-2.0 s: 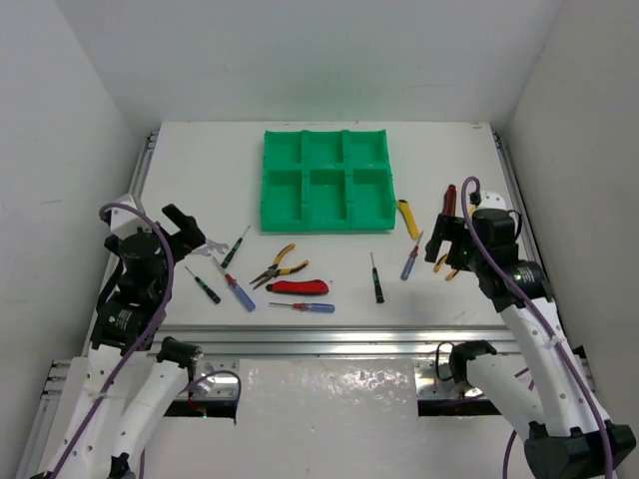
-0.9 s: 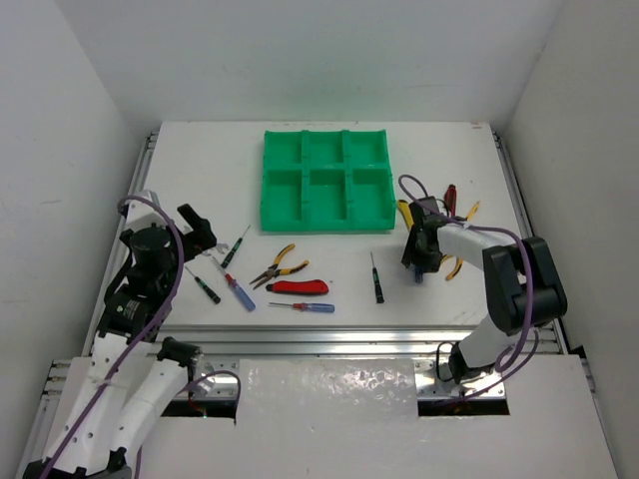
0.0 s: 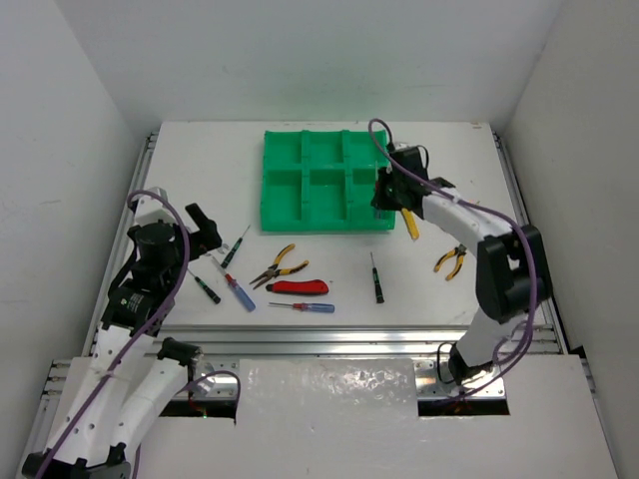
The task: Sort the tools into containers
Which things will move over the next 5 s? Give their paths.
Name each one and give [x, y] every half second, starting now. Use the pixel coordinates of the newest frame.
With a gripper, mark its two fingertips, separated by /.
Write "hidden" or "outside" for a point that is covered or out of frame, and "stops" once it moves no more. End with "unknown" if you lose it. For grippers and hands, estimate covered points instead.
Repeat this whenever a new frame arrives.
blue-handled screwdriver: [304, 306] [304, 306] [304, 306] [304, 307] [306, 308] hidden hidden [368, 197] hidden hidden [367, 196]
large blue-handled screwdriver: [235, 285] [235, 285] [235, 285] [235, 285] [235, 285] [235, 285] [235, 285] [235, 285] [235, 285] [235, 288] [251, 265]
small black-green screwdriver: [235, 247] [235, 247] [235, 247] [235, 247] [235, 247] [235, 247] [235, 247] [235, 247] [235, 247] [239, 247] [249, 247]
robot's left gripper: [179, 236]/[214, 223] [183, 236]/[219, 224] [169, 237]/[205, 222] [169, 237]/[205, 222] [170, 237]/[206, 222] [171, 237]/[206, 222] [179, 238]/[214, 224] [206, 263]/[234, 244] [226, 280]/[240, 269] [233, 282]/[237, 279] [247, 262]/[251, 259]
robot's right gripper: [375, 203]/[378, 203] [356, 191]/[379, 188] [302, 276]/[314, 262] [310, 316]/[318, 302] [315, 318]/[317, 315] [343, 228]/[346, 226] [372, 183]/[380, 180] [357, 195]/[389, 183] [349, 243]/[379, 232] [343, 244]/[373, 233] [294, 269]/[312, 262]

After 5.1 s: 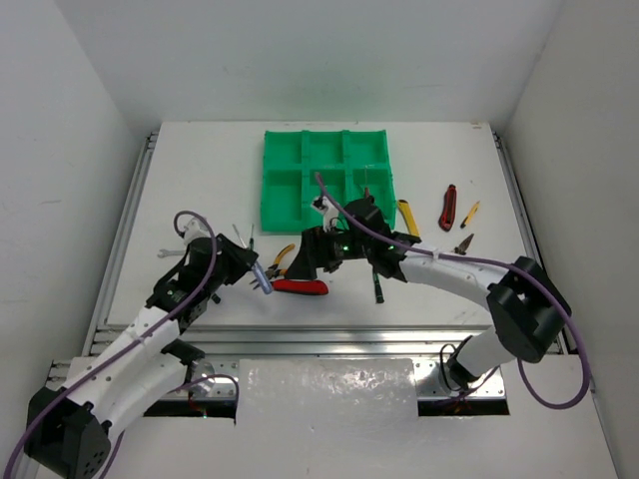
large blue-handled screwdriver: [254, 261] [275, 252] [341, 196] hidden hidden [367, 191] stops
small black-green screwdriver: [376, 279] [376, 279] [376, 279] [376, 279] [376, 279] [376, 279] [376, 279] [374, 279] [348, 224] [340, 161] [372, 132]
robot's left gripper: [251, 259]/[255, 256] [274, 246]/[277, 244] [234, 220]/[262, 204] [206, 229]/[243, 222] [199, 234]/[237, 227] [182, 237]/[220, 224] [189, 238]/[226, 227] stops
robot's right gripper: [286, 274]/[303, 266] [272, 270]/[277, 267] [331, 219]/[335, 218] [380, 192]/[385, 191] [371, 188]/[390, 182] [357, 264]/[381, 257] [371, 285]/[383, 281] [373, 287]/[375, 286] [338, 217]/[340, 217] [340, 161]/[342, 161] [369, 132]/[371, 132]

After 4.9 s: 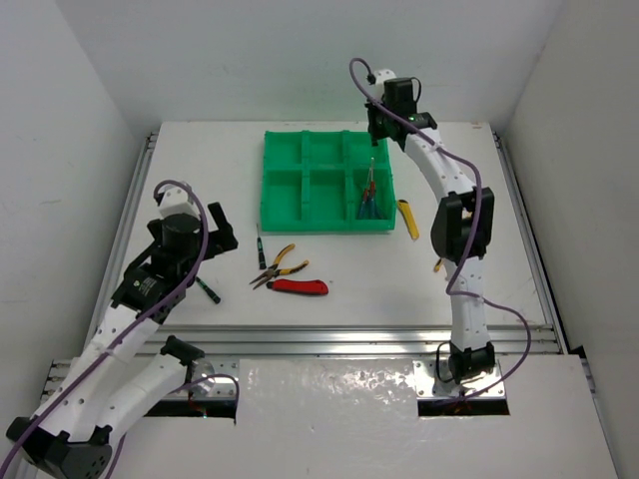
small black-green screwdriver: [373, 128] [365, 152] [365, 154] [364, 155] [364, 155] [364, 155] [364, 155] hidden [364, 155] stops
small black-green screwdriver: [261, 247] [261, 247] [261, 247] [261, 247] [259, 244] [274, 231] [299, 238] [312, 213] [364, 155] [378, 142] [370, 154]
robot's left gripper: [191, 236]/[228, 226] [196, 236]/[233, 228] [207, 240]/[243, 231] [241, 260]/[265, 252] [260, 253]/[262, 253] [277, 229]/[278, 229] [305, 241]/[306, 241] [292, 236]/[314, 232] [206, 260]/[235, 236] [192, 280]/[219, 256] [193, 288]/[219, 263]
robot's right gripper: [370, 128]/[372, 127] [362, 139]/[382, 133] [356, 151]/[381, 145] [368, 259]/[392, 254] [368, 262]/[392, 255] [319, 270]/[338, 261] [297, 227]/[311, 223] [297, 220]/[297, 220] [369, 112]/[370, 112] [377, 125]/[378, 125] [366, 142]/[389, 141]

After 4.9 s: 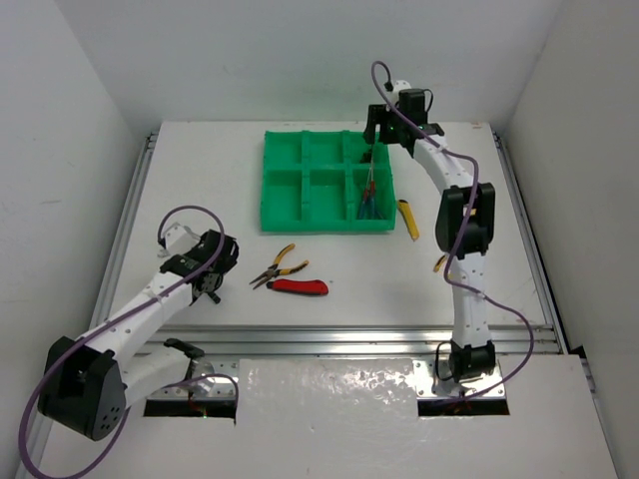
small black-green screwdriver: [204, 286] [204, 286] [207, 284] [259, 271] [290, 263] [331, 192] [360, 146] [359, 153] stops
yellow utility knife: [408, 219] [408, 219] hidden [408, 219] [408, 219] [408, 219] [408, 219] [408, 219] [408, 219] [408, 220] [394, 204]
robot's left gripper: [193, 288]/[219, 264] [202, 295]/[219, 276] [215, 291]/[217, 288] [264, 286]/[266, 284] [297, 271]/[298, 271] [267, 233]/[293, 226] [261, 252]/[292, 256] [240, 248]/[274, 249] [228, 245]/[264, 243] stops
robot's right gripper: [364, 134]/[386, 132] [327, 224]/[352, 217] [325, 245]/[350, 235] [297, 246]/[319, 243] [284, 245]/[291, 245] [319, 168]/[320, 168] [372, 113]/[372, 113] [370, 131]/[400, 132] [409, 201]/[428, 200] [404, 216]/[411, 215] [412, 221]/[416, 221]

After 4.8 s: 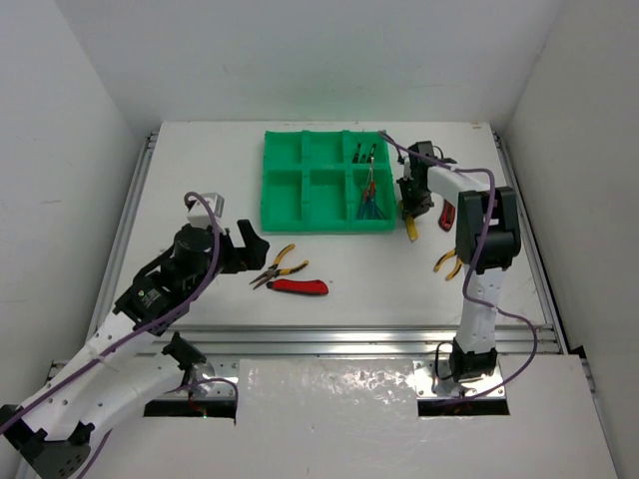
yellow utility knife: [408, 221] [376, 183] [347, 148] [329, 131] [329, 152] stops
robot's right gripper: [408, 217]/[411, 217] [416, 192]/[419, 192] [337, 137]/[339, 137] [327, 126]/[330, 125] [320, 135]/[337, 131] [423, 161]/[455, 172] [457, 222]/[474, 231] [464, 213]/[477, 220] [460, 221]/[473, 229] [464, 216]/[470, 220] [469, 221]/[469, 221]

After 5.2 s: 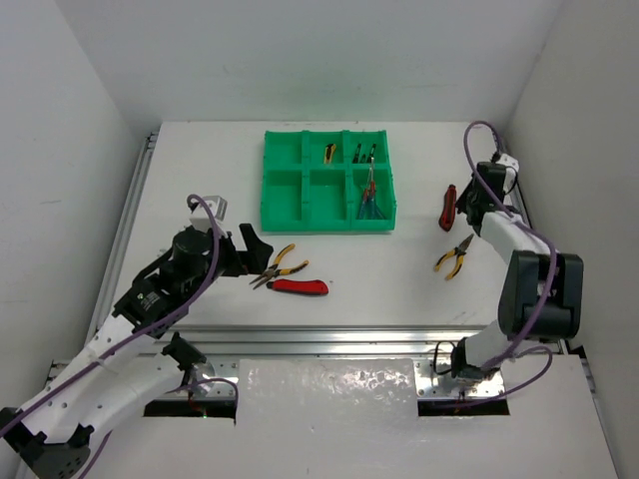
slim yellow cutter: [465, 201] [392, 162] [334, 140] [337, 153] stops
red and black utility knife: [448, 208] hidden hidden [448, 208] [450, 208] [447, 204] [406, 201] [357, 210] [320, 220] [302, 184] [279, 146]
robot's left gripper: [237, 246]/[271, 247] [233, 244]/[266, 245] [232, 244]/[266, 245] [238, 246]/[272, 246] [239, 248]/[273, 248] [240, 248]/[274, 249] [251, 244]/[283, 243] [301, 212]/[322, 214] [322, 216]/[330, 223] [305, 171]/[308, 170] [267, 118]/[270, 117]
robot's right gripper: [464, 201]/[464, 201] [354, 139]/[354, 139] [327, 141]/[338, 141] [350, 153]/[381, 153] [427, 203]/[456, 210] [439, 217]/[453, 221] [415, 220]/[419, 220] [340, 230]/[343, 228] [324, 253]/[324, 251] [332, 243]/[352, 232] [359, 264]/[386, 255]

